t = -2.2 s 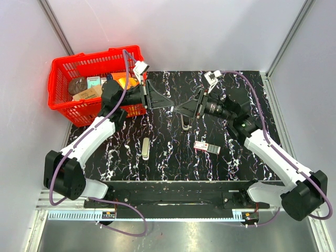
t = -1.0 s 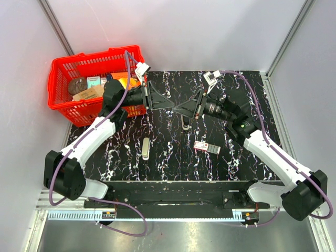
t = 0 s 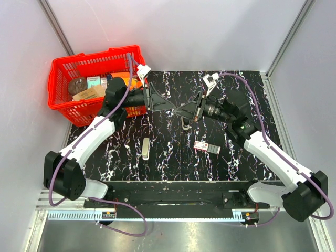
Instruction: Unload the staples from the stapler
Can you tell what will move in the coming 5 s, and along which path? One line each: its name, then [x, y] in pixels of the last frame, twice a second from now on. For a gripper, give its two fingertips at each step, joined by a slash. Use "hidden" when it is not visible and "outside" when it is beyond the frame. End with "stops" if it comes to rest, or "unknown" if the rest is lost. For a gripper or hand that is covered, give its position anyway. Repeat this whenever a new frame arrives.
small silver staple strip: [174, 111] [185, 119] [203, 132] [209, 144] [209, 148] stops
left gripper: [175, 108]/[175, 106] [170, 109]/[170, 107] [159, 126]/[161, 124] [156, 135]/[159, 133] [156, 137]/[159, 136] [158, 139]/[160, 138] stops
right gripper: [174, 112]/[175, 111] [185, 119]/[186, 118] [202, 132]/[204, 130] [209, 144]/[211, 143] [208, 148]/[210, 148] stops

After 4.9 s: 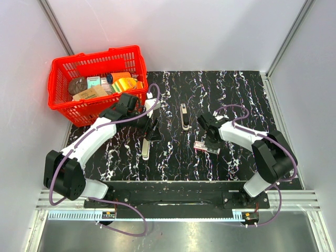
left gripper: [159, 141]/[162, 139] [159, 141]/[162, 139] [160, 142]/[162, 140] [161, 144]/[164, 143] [168, 151]/[172, 149] [177, 149]/[182, 147] [181, 151]/[187, 148] [184, 152]/[192, 149] [186, 154]/[194, 151] [186, 157]/[195, 154] [181, 143]/[188, 140]
right gripper: [208, 148]/[210, 148] [207, 148]/[210, 148] [206, 147]/[210, 148] [208, 143]/[212, 144] [221, 145]/[225, 146] [221, 148]/[224, 150] [220, 150]/[222, 151] [218, 150]/[221, 151] [217, 150]/[220, 151] [217, 150]/[219, 151] [218, 147]/[221, 148]

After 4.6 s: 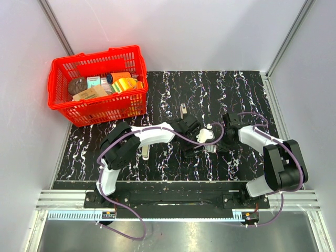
left gripper: [186, 157]/[195, 154] [177, 143]/[184, 140] [162, 160]/[168, 156] [165, 160]/[171, 156] [165, 156]/[169, 153] [164, 155]/[168, 154] [166, 157]/[170, 155] [167, 159]/[170, 157] [165, 157]/[168, 155] stops
right gripper: [217, 150]/[219, 151] [219, 145]/[221, 146] [221, 140]/[224, 141] [224, 136]/[227, 137] stops

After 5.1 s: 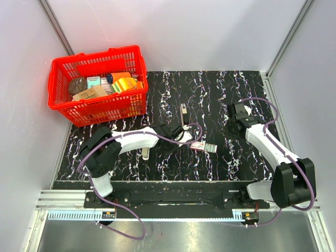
small silver staple strip: hidden hidden [175, 91] [177, 93] [177, 95] [177, 95] [180, 98] [183, 102] [194, 117] [207, 144] [207, 147]
left gripper: [164, 155]/[166, 154] [169, 127]/[170, 126] [174, 99]/[174, 97] [179, 91]/[179, 89] [179, 93]/[179, 91] [179, 93]/[179, 91] [176, 91]/[175, 89] [172, 88]/[171, 85] [168, 101]/[169, 99] [168, 142]/[173, 140] [167, 145]/[172, 143]
right gripper: [225, 135]/[228, 137] [215, 120]/[217, 120] [205, 106]/[207, 103] [194, 95]/[196, 93] [181, 97]/[183, 95] [176, 98]/[177, 96] [178, 101]/[179, 100] [181, 105]/[182, 104] [193, 119]/[194, 118] [206, 144]/[208, 143] [206, 147]/[208, 147]

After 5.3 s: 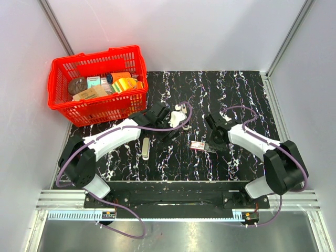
red and white staple box: [204, 147] [204, 147] [204, 147] [204, 147] [204, 147] [204, 147] [204, 147] [203, 147] [201, 146] [199, 146] [196, 146]
left gripper: [167, 145]/[172, 143] [167, 144]/[172, 142] [167, 144]/[172, 142] [167, 144]/[172, 142] [167, 144]/[172, 142] [167, 145]/[172, 142] [170, 146]/[176, 144] [176, 148]/[183, 146] [179, 148]/[186, 145] stops
right gripper: [206, 148]/[208, 148] [206, 148]/[208, 148] [206, 148]/[208, 148] [206, 147]/[209, 148] [206, 147]/[209, 147] [208, 145]/[212, 146] [217, 143]/[219, 144] [217, 149]/[219, 150] [214, 149]/[217, 150] [212, 148]/[214, 149] [206, 146]/[208, 148]

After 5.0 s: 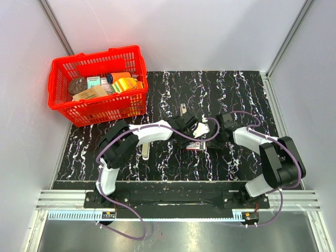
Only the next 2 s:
red and white staple box: [196, 146] [193, 145] [193, 145] [190, 146] [186, 149]
left gripper: [181, 148]/[187, 145] [181, 148]/[187, 145] [181, 148]/[187, 145] [179, 149]/[186, 146] [173, 153]/[180, 150]
right gripper: [206, 146]/[208, 148] [202, 145]/[204, 147] [201, 145]/[203, 147] [198, 143]/[200, 145] [195, 144]/[197, 146]

